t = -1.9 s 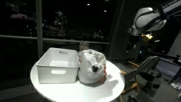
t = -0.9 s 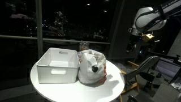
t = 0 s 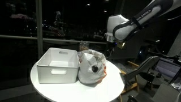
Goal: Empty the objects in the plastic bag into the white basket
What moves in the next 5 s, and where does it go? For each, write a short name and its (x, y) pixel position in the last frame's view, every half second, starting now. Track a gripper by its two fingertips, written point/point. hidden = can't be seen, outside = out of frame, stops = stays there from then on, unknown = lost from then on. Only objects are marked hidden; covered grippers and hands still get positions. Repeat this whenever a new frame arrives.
white plastic bag: (92, 67) (92, 67) (91, 68) (91, 69) (91, 69) (91, 69) (92, 69) (95, 68) (97, 66) stops
black frying pan: (93, 65) (93, 65) (92, 67) (92, 68) (92, 68) (93, 67) (94, 66) (101, 63) (105, 56) (105, 49) (100, 44)
gripper: (112, 54)/(108, 59) (103, 58)/(99, 62) (97, 64)/(95, 65) (97, 66)/(95, 68) (96, 66)/(95, 69) (94, 67)/(93, 70) (96, 68)/(96, 68) (105, 64)/(105, 64) (112, 53)/(112, 53) (109, 48)/(109, 48) (109, 41)/(108, 41)

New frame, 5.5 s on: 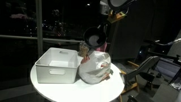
black frying pan: (95, 38) (78, 25) (63, 23) (62, 38) (60, 53) (58, 67) stops
pink cloth: (102, 46) (90, 39) (76, 41) (70, 52) (63, 63) (57, 73) stops
gripper: (102, 36)/(102, 36) (87, 22)/(87, 23) (74, 20)/(73, 21) (62, 41)/(62, 42) (62, 43)/(58, 47) (83, 34)/(77, 39) (110, 42)/(104, 47) (118, 54)/(114, 60) (108, 55)/(104, 60) (102, 61)/(99, 65) (101, 61)/(97, 65)

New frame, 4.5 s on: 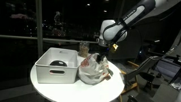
white plastic bag: (94, 69) (94, 69) (94, 69) (93, 70) (93, 70) (93, 70) (93, 70) (93, 67) (95, 65) stops
brown plush toy: hidden hidden hidden hidden hidden hidden hidden (104, 60) (112, 54) (118, 47) (108, 37)
gripper: (102, 61)/(98, 65) (101, 61)/(97, 65) (103, 62)/(98, 65) (103, 70)/(98, 72) (102, 73)/(98, 75) (100, 74)/(99, 75) (102, 67)/(101, 68) (106, 57)/(106, 57) (114, 50)/(114, 51) (125, 41)/(125, 42) (115, 29)/(115, 30)

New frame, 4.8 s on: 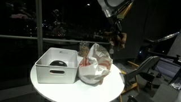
white plastic bag: (95, 65) (95, 65) (95, 65) (95, 65) (95, 65) (95, 66) (95, 68) stops
brown plush toy: (116, 39) (96, 33) (73, 39) (65, 53) (67, 62) (69, 65) stops
gripper: (121, 34)/(120, 34) (103, 27)/(103, 27) (78, 34)/(78, 34) (69, 55)/(68, 55) (70, 56)/(67, 60) (84, 45)/(78, 50) (106, 55)/(102, 58) (114, 62)/(111, 63) (106, 65)/(101, 66) (99, 61)/(94, 61) (92, 61)/(86, 62)

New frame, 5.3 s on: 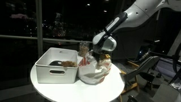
white plastic bag: (94, 69) (94, 71) (94, 73) (94, 73) (94, 73) (94, 72) (94, 69) (94, 67) stops
purple patterned cloth: hidden hidden hidden hidden hidden hidden hidden (105, 62) (107, 51) (99, 42) (89, 34)
gripper: (94, 67)/(88, 69) (96, 77)/(92, 81) (92, 78)/(90, 84) (90, 77)/(88, 84) (90, 79)/(89, 82) (94, 78)/(94, 78) (101, 67)/(101, 68) (111, 56)/(110, 57) (113, 39)/(113, 40) (112, 23)/(112, 23) (102, 4)/(101, 4)

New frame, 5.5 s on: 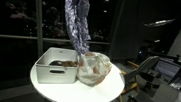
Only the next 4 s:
purple patterned cloth: (78, 25) (69, 33) (61, 41) (53, 49) (55, 56) (57, 62) stops
gripper: outside (51, 2)/(50, 2) (55, 26)/(54, 26) (67, 35)/(67, 35) (70, 51)/(70, 51) (75, 50)/(71, 53) (92, 44)/(87, 47) (108, 46)/(104, 49) (113, 50)/(109, 53)

